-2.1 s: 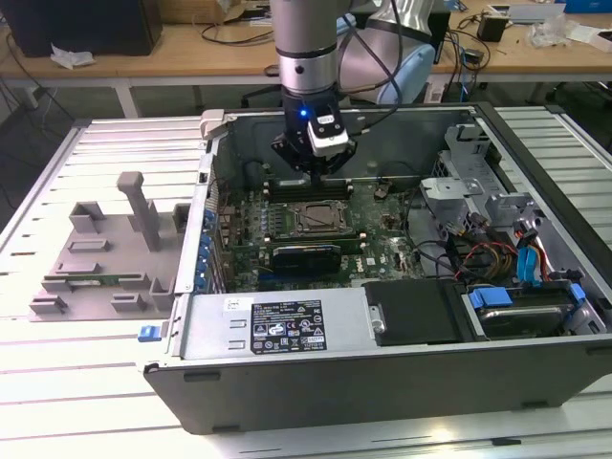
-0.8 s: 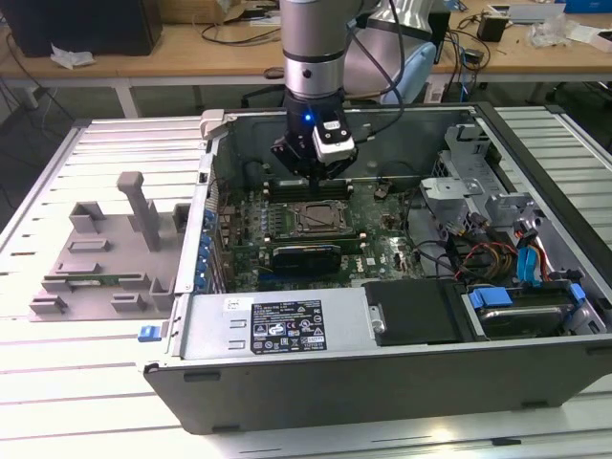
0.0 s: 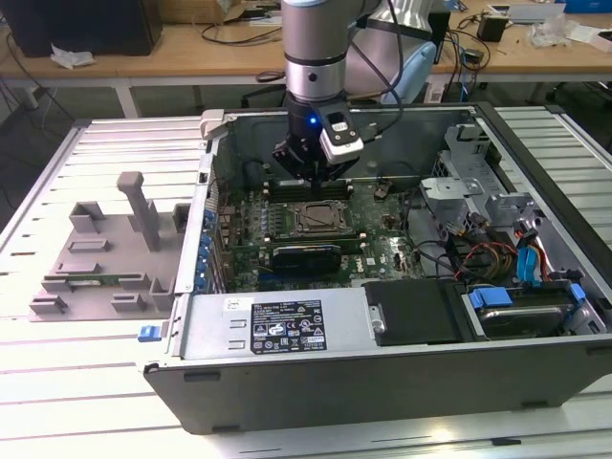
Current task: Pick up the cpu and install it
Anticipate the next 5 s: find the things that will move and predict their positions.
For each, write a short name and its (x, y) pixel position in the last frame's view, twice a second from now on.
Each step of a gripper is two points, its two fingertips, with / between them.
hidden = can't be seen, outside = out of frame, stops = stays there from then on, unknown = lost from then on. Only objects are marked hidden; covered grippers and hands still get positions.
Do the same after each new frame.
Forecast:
gripper: (317, 198)/(317, 198) (321, 202)/(321, 202) (324, 207)/(324, 207) (325, 206)/(324, 206) (325, 205)/(324, 205) (325, 205)/(324, 205) (325, 206)/(324, 206) (325, 208)/(325, 208) (326, 213)/(325, 213) (327, 222)/(326, 222) (323, 224)/(323, 224)

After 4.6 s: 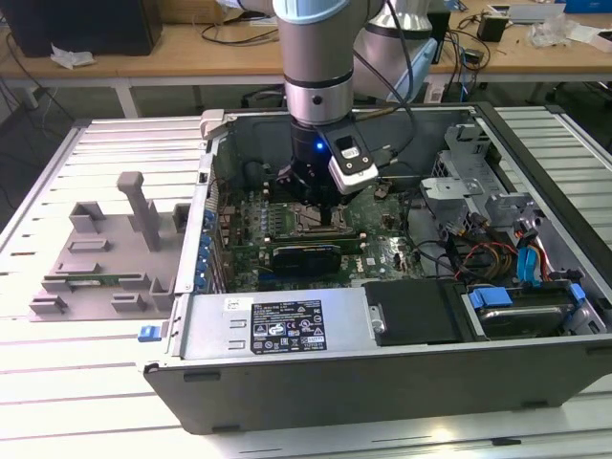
gripper: (327, 223)/(326, 223) (322, 224)/(321, 224) (318, 225)/(318, 225) (314, 227)/(314, 227) (312, 229)/(312, 229) (310, 230)/(310, 230) stops

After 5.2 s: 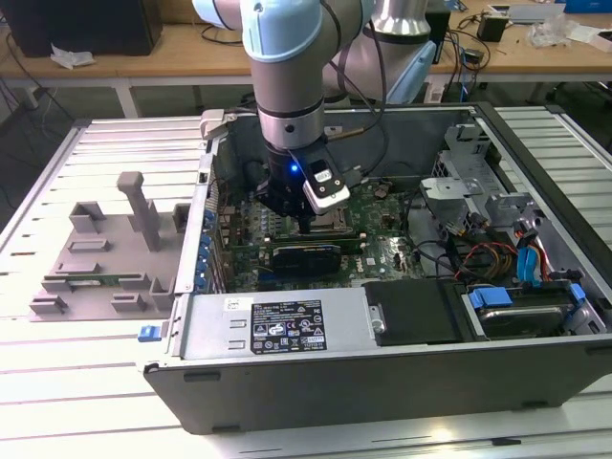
gripper: (306, 230)/(305, 230) (305, 230)/(305, 230) (306, 232)/(305, 232) (303, 230)/(302, 230) (301, 232)/(300, 232) (297, 231)/(297, 231) (296, 231)/(296, 231) (296, 231)/(295, 231) (296, 231)/(295, 231) (296, 226)/(295, 226) (296, 217)/(295, 217)

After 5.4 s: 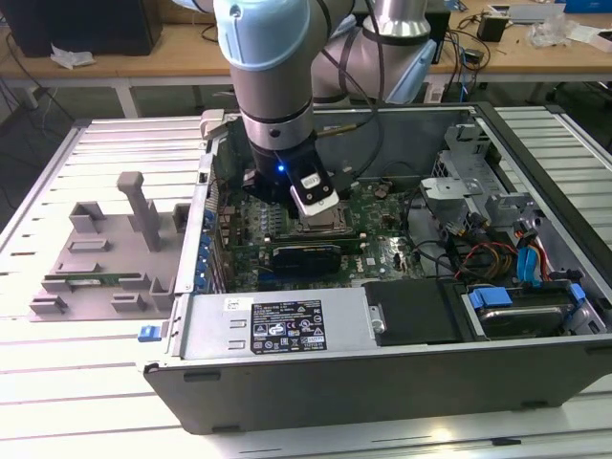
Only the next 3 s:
gripper: (296, 215)/(295, 215) (304, 211)/(303, 211) (312, 212)/(311, 212) (320, 211)/(319, 211) (325, 208)/(325, 208) stops

